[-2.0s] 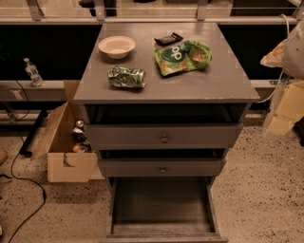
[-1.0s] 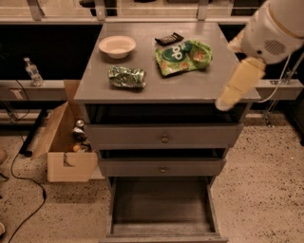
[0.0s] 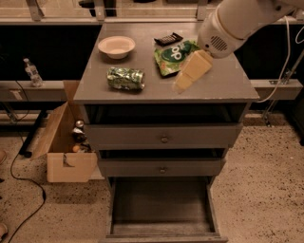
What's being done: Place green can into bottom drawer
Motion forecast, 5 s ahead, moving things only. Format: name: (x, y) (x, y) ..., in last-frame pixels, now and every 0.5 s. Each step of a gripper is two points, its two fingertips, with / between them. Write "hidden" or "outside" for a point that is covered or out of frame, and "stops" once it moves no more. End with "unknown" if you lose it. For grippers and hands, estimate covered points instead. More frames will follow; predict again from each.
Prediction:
green can: (125, 79) (126, 78) (126, 78) (126, 79) (124, 79) (125, 78) (134, 79) (146, 91) (157, 103) (159, 118) (167, 144)
robot gripper: (176, 90)/(196, 47) (142, 91)/(159, 51) (123, 92)/(137, 56) (119, 92)/(131, 59) (120, 90)/(129, 64) (124, 89)/(131, 69) (135, 92)/(142, 73) (147, 104)/(153, 85) (158, 117)/(164, 97) (160, 132)/(166, 110) (169, 159)/(175, 136)

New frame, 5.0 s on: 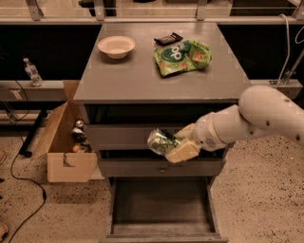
green can: (167, 144) (175, 169) (176, 187) (175, 190) (172, 199) (171, 204) (168, 208) (167, 209) (166, 209) (162, 207) (161, 206)
robot gripper: (169, 159)/(175, 136) (176, 183)/(181, 162) (177, 201)/(183, 183) (175, 203)/(182, 186) (172, 211)/(179, 195) (171, 215)/(177, 200) (167, 217)/(174, 205) (165, 218)/(172, 206) (164, 219)/(171, 206) (161, 216)/(168, 205) (159, 213)/(166, 204)

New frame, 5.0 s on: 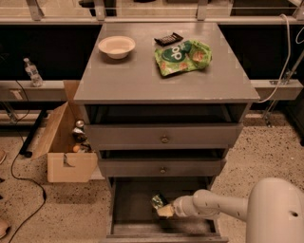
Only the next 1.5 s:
green can: (161, 206) (163, 208) (166, 210) (167, 212)
robot gripper: (159, 213)/(166, 204) (163, 213)/(168, 205) (168, 213)/(171, 205) (171, 213)/(173, 206)

